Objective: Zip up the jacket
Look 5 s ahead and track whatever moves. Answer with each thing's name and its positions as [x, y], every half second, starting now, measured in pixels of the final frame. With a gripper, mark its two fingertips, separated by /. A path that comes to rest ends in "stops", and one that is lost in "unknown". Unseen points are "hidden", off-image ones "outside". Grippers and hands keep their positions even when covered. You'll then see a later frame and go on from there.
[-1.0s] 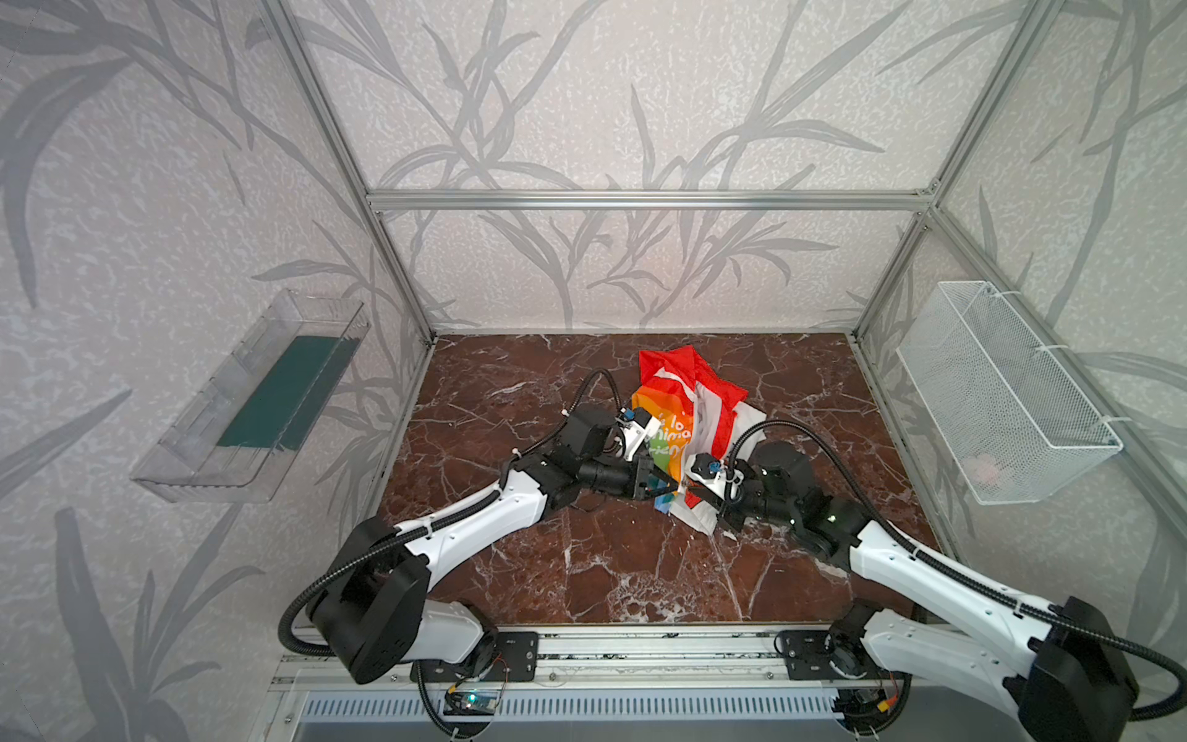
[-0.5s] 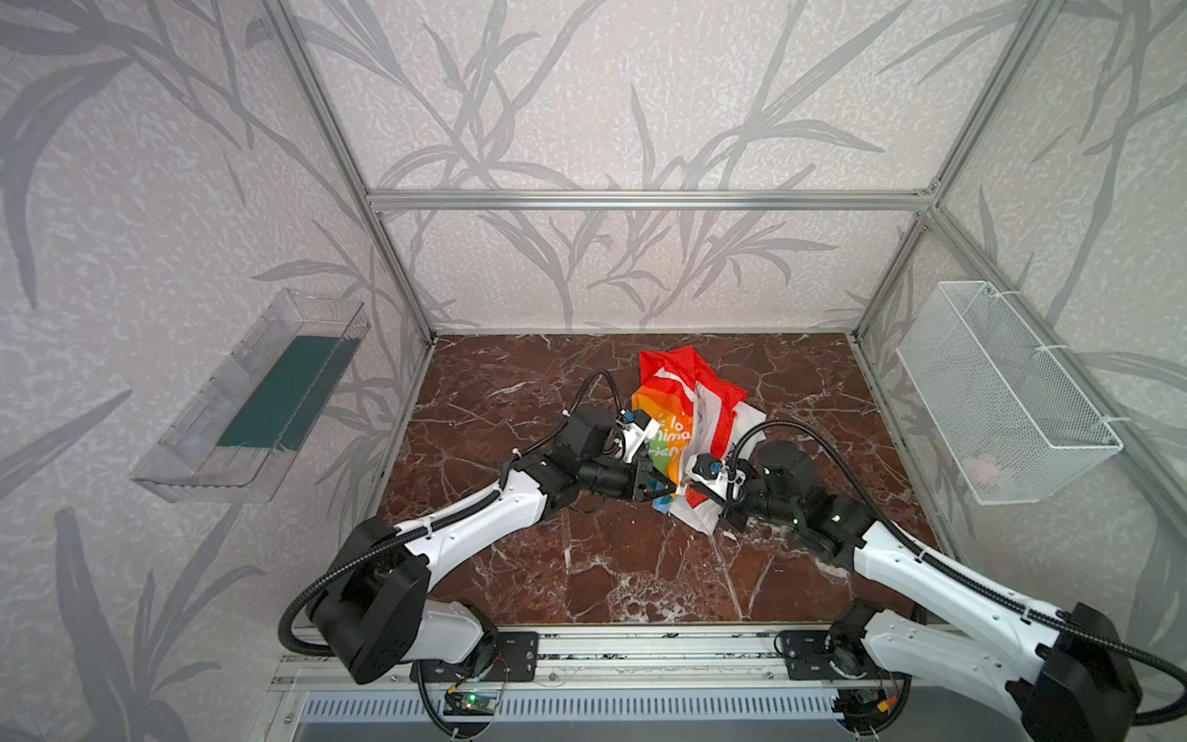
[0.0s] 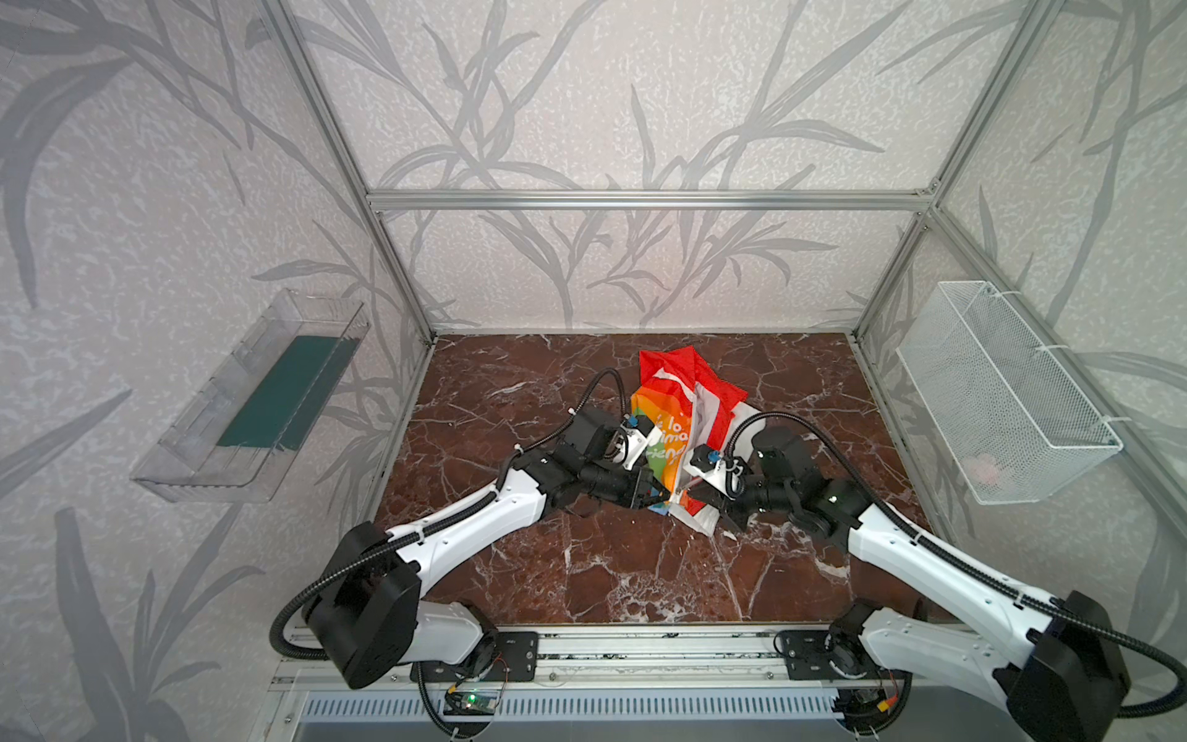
robot's left gripper: [668, 495]/[668, 495] [665, 494]/[665, 494] [664, 495]/[664, 495] [662, 498]/[662, 498] [661, 500]/[661, 500] [659, 503]/[659, 503] [658, 502]/[658, 502] [645, 498]/[645, 498] [593, 431]/[593, 431] [589, 386]/[589, 386] [597, 467]/[597, 467]
robot's right gripper: [691, 492]/[691, 492] [682, 489]/[682, 489] [681, 494]/[681, 492] [676, 497]/[679, 488] [675, 497]/[676, 493] [671, 492]/[672, 488] [675, 483]/[675, 483] [701, 445]/[701, 445] [747, 373]/[747, 373] [760, 356]/[760, 356] [780, 429]/[780, 429]

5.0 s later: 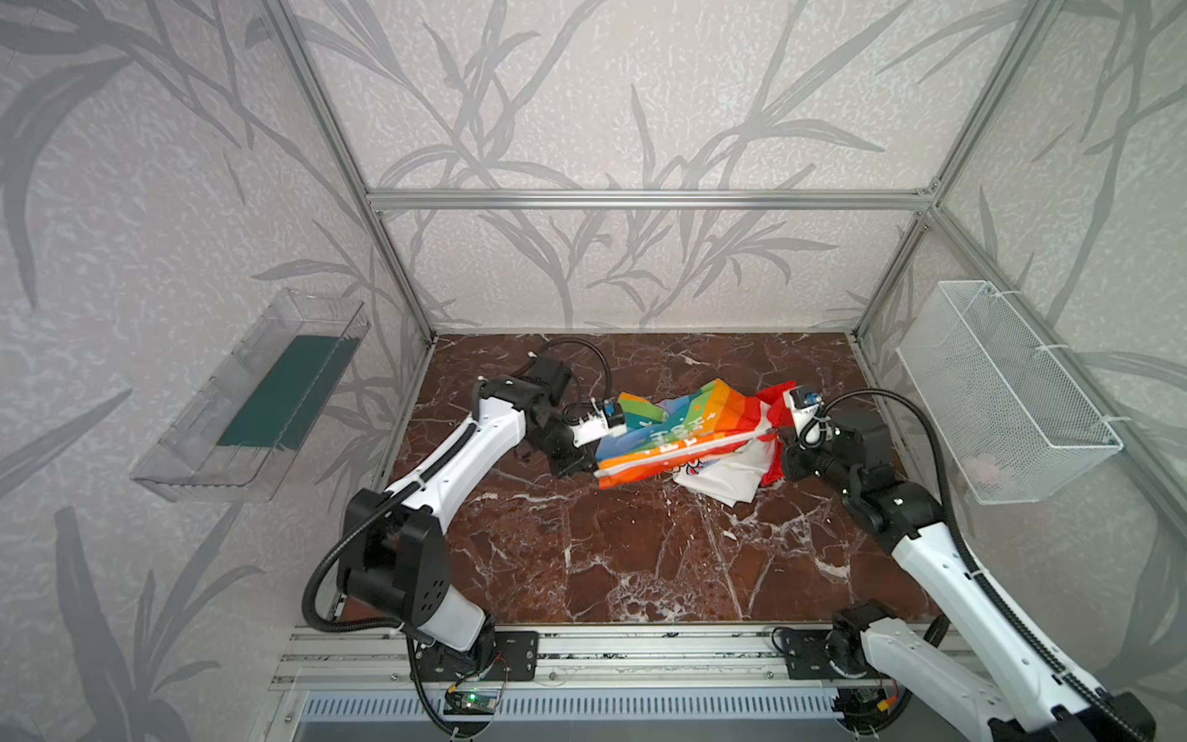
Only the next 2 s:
rainbow, red and white jacket: [703, 438] [690, 471] stops
robot's left gripper: [597, 467]/[597, 467] [585, 468]/[597, 502] [495, 419]/[540, 421] [458, 422]/[505, 414] [465, 442]/[510, 435]
robot's right gripper: [780, 429]/[780, 429] [763, 452]/[810, 441] [764, 444]/[811, 436] stops

